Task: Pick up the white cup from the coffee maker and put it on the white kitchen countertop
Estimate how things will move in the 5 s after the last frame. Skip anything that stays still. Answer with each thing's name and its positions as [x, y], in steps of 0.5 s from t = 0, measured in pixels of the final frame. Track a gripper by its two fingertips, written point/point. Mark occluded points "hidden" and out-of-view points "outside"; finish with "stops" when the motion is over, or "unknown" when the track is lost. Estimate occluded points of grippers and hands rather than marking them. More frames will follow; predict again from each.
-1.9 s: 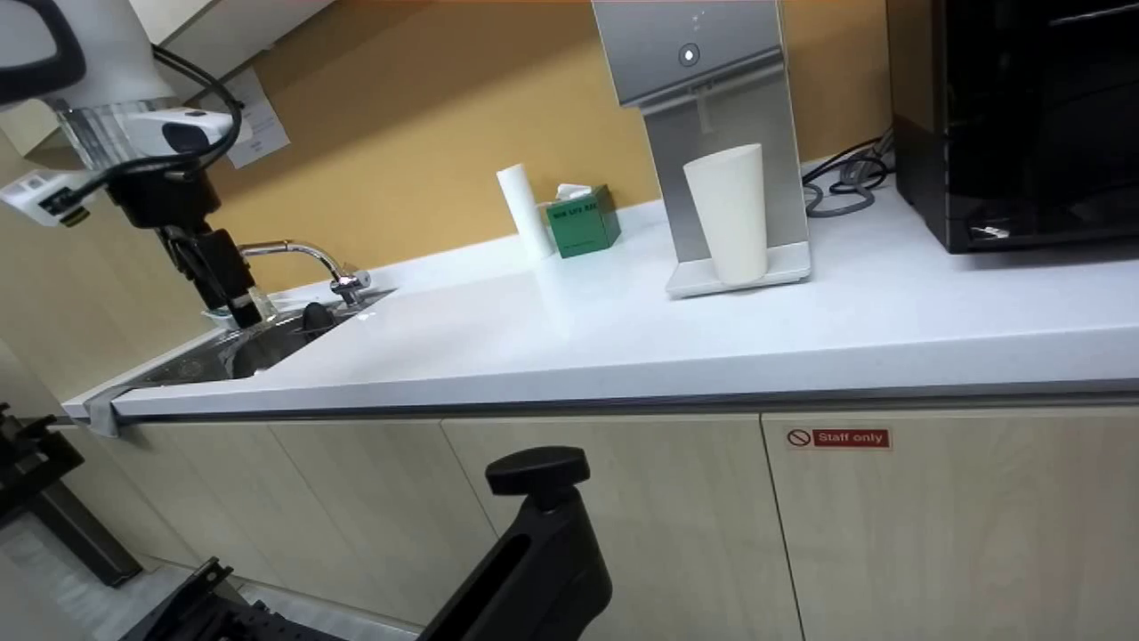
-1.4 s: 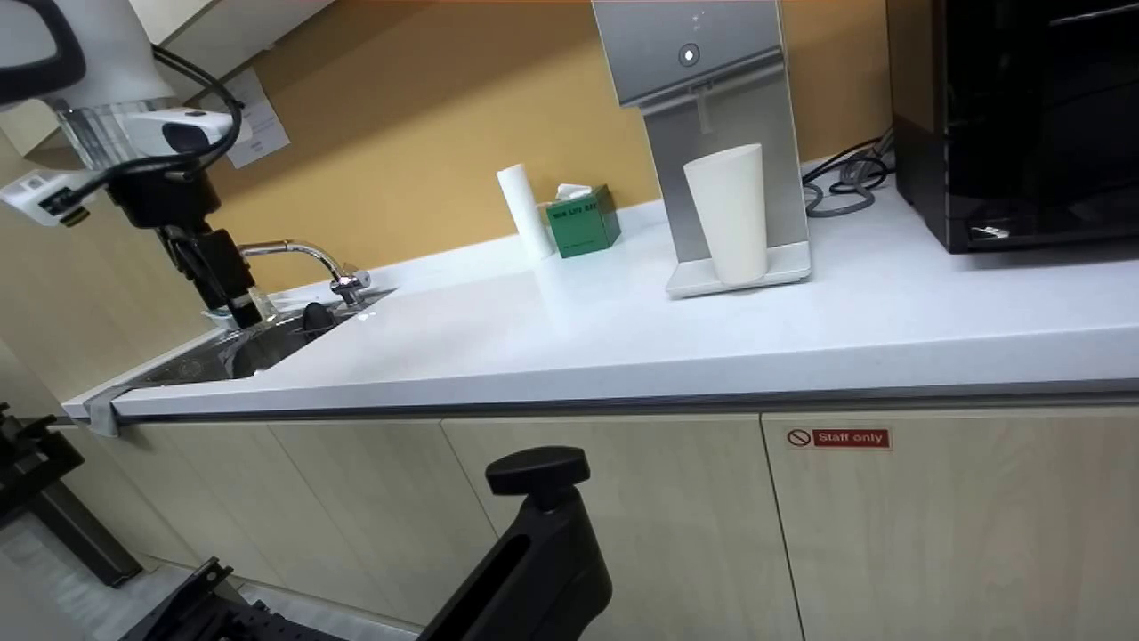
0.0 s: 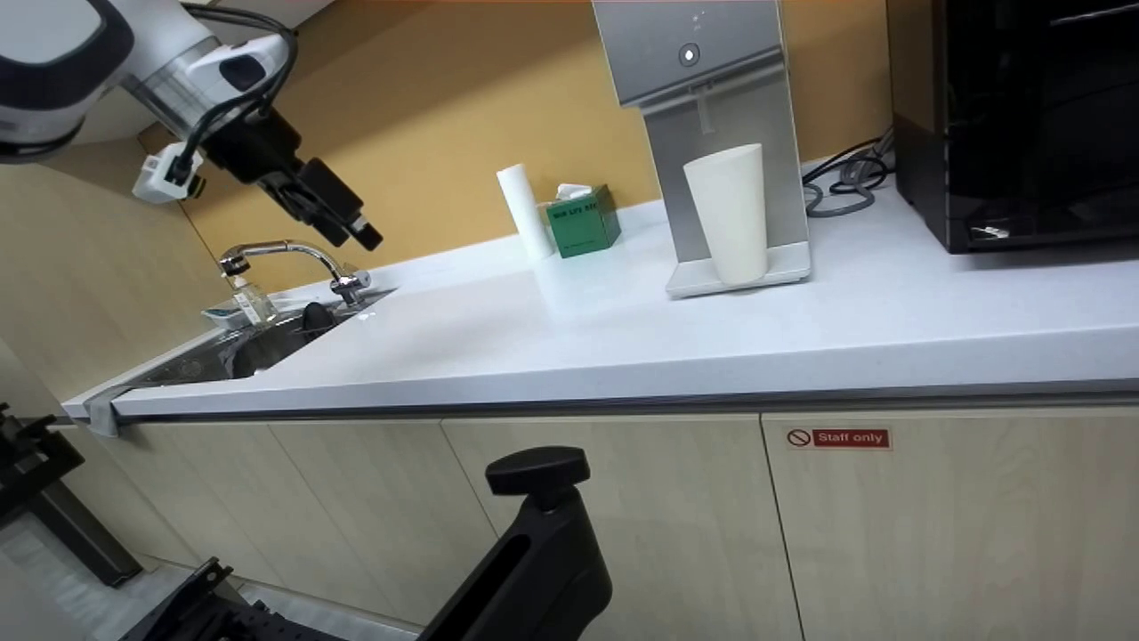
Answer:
gripper: [375, 244]/[343, 243] [490, 194]/[458, 196] [550, 187]/[522, 188] [569, 186]/[542, 186] [621, 187]/[590, 187] [633, 226]/[598, 217] [645, 220]/[608, 210] [667, 213]/[627, 203] [666, 203]/[620, 201] [665, 207]/[618, 204] [675, 192]/[625, 194]

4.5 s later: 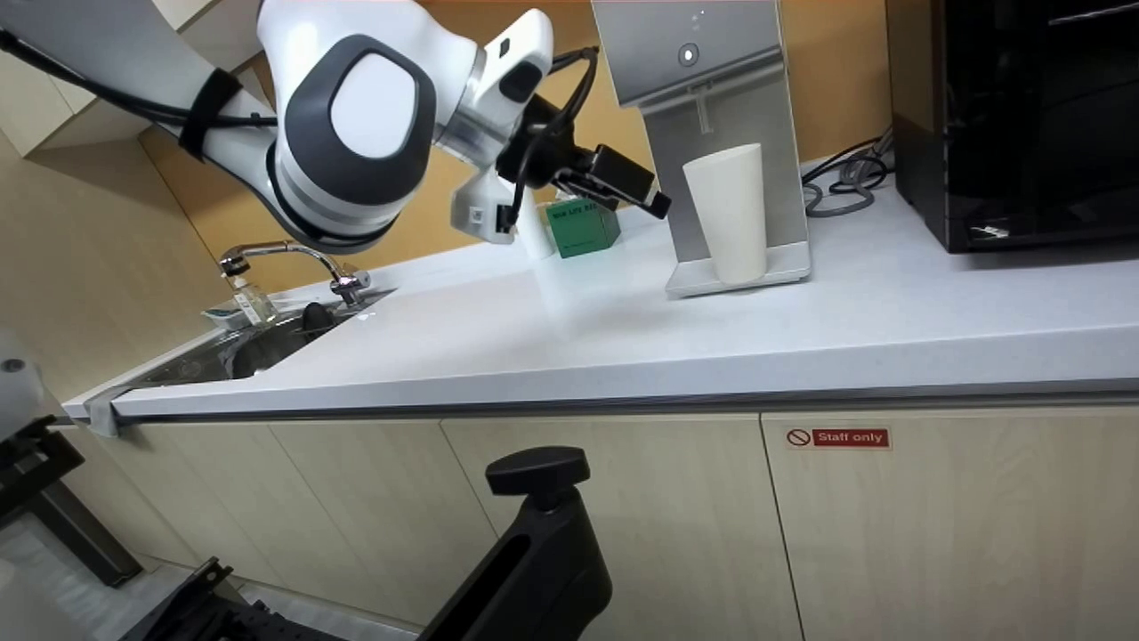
gripper: [665, 206]/[618, 204] [675, 193]/[625, 195] [669, 196]/[620, 196] [687, 175]/[634, 179] [710, 179]/[653, 182] [714, 219]/[655, 215] [723, 227]/[662, 226] [739, 220]/[676, 224] [744, 222]/[681, 227] [750, 215]/[686, 224] [772, 194]/[707, 208]

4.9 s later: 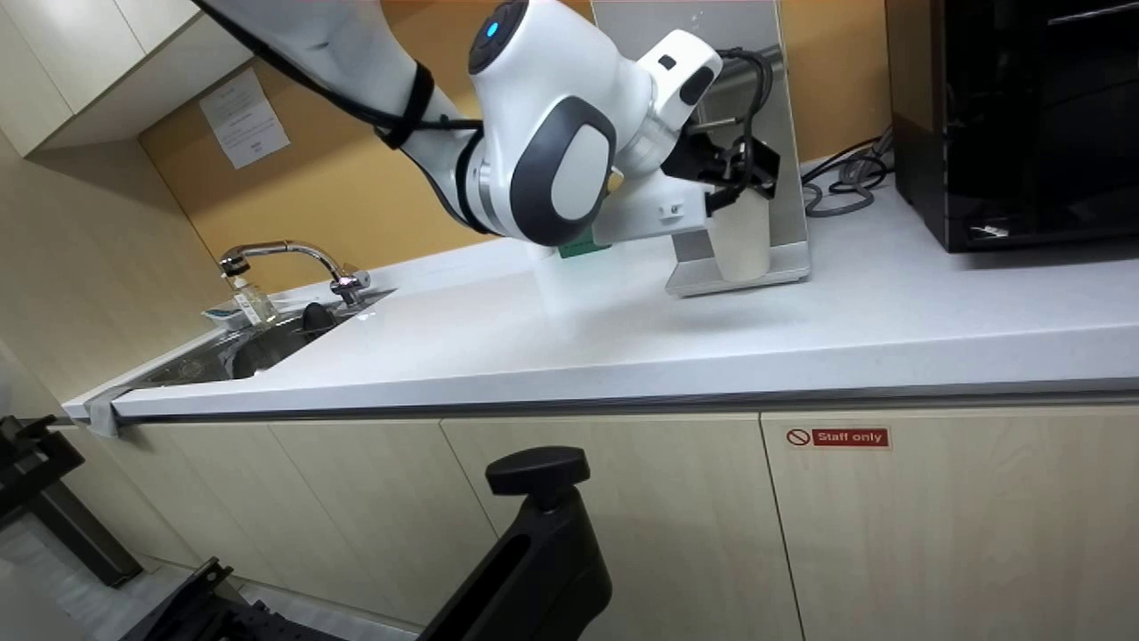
white cup: [735, 210] [720, 213] [705, 217] [628, 237] [541, 260] [539, 253] [537, 245] [554, 247] [563, 265] stops
gripper: [770, 190]/[705, 204] [765, 205]/[715, 215] [739, 213]/[691, 222] [657, 249]/[612, 258] [572, 261]/[527, 272] [536, 262]/[492, 272] [549, 255]/[506, 266] [580, 238]/[536, 254] [590, 271]/[546, 283] stops

